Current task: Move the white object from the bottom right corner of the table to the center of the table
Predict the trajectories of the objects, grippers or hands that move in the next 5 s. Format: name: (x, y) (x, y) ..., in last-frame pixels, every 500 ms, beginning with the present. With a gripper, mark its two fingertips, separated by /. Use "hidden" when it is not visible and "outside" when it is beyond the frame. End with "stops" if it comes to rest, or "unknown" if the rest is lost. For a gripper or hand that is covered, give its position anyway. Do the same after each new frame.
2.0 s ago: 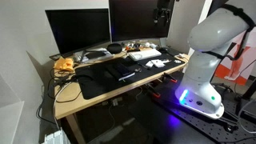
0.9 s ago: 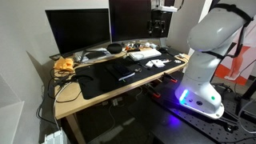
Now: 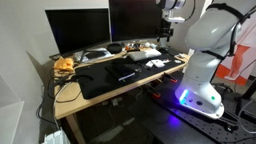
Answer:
gripper: (167, 42)/(159, 42) (173, 45)/(165, 46) (174, 46)/(167, 47) (174, 47)/(167, 48) (179, 49)/(173, 50) (184, 51)/(177, 52) (185, 53)/(178, 53) (188, 52)/(181, 53) (188, 53)/(180, 54) (186, 55)/(179, 56) (187, 56)/(180, 56)

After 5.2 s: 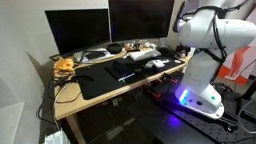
white charger plug: (182, 55) (182, 55) (182, 55) (181, 53) (179, 49) (176, 43) (172, 37) (170, 35) (169, 35) (168, 36) (152, 30)
gripper: (186, 56)/(179, 56) (186, 56)/(179, 56) (184, 57)/(181, 58) (184, 56)/(180, 56) (183, 50)/(179, 51) (178, 44)/(175, 44) (174, 37)/(171, 38) (173, 36)/(170, 37) (174, 36)/(171, 37) (170, 36)/(167, 37) (155, 31)/(152, 32)

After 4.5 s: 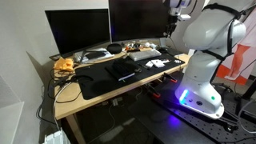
white charger plug: (168, 36) (151, 29) (140, 26) (132, 26) (131, 32) (130, 37) (130, 42) (129, 45) (127, 48) (126, 51) (123, 55)
gripper: (169, 36)/(166, 37) (153, 31)/(150, 32) (141, 26)/(137, 27) (134, 27)/(130, 28) (133, 33)/(129, 34) (134, 40)/(129, 41) (133, 43)/(129, 45) (132, 46)/(128, 47) (132, 46)/(128, 47) (129, 52)/(125, 54) (126, 56)/(122, 58)

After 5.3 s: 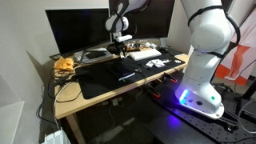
white charger plug: (122, 56) (119, 57) (118, 58) stops
gripper: (125, 57)/(121, 59) (122, 58)/(118, 60) (121, 59)/(117, 61) (121, 59)/(117, 61) (122, 57)/(115, 60) (121, 54)/(114, 58) (121, 51)/(114, 54) (123, 48)/(116, 51) (127, 46)/(120, 49) (134, 49)/(128, 52) (140, 52)/(135, 56)

